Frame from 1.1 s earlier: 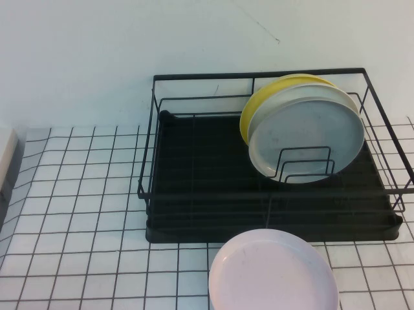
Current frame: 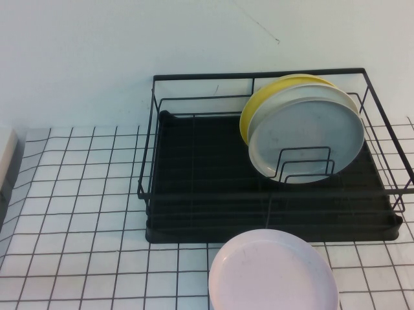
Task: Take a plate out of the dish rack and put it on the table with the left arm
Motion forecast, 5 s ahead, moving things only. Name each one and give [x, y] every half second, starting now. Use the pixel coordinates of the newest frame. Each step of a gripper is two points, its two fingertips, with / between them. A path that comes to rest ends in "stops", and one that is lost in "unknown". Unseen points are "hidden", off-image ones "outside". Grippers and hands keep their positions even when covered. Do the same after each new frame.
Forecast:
gray-blue plate: [306, 140] [306, 140] [306, 140] [306, 140] [306, 140] [306, 140] [306, 140] [306, 140] [306, 127] [307, 95] [266, 92]
robot's left gripper: outside outside outside outside [116, 50]/[116, 50] [241, 83]/[242, 84] [256, 103]/[269, 123] [276, 110]/[284, 124] [278, 110]/[280, 113] [280, 49]/[281, 51] [240, 37]/[240, 38]

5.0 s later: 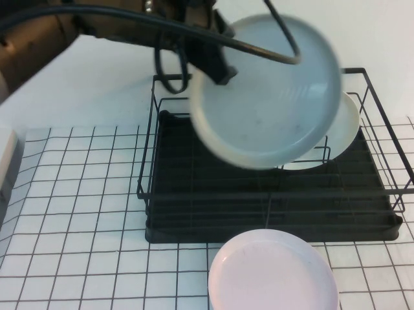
gray-blue plate: [266, 92] [241, 188] [244, 251] [263, 282] [273, 280] [278, 278] [278, 284] [279, 288] stops
robot's left gripper: [240, 37]/[240, 38] [189, 129]/[190, 129] [206, 237]/[207, 237] [220, 245]/[221, 245] [229, 244]/[229, 245] [240, 241]/[243, 242] [238, 237]/[254, 246] [238, 216]/[238, 216] [203, 123]/[203, 123] [153, 107]/[153, 108] outside

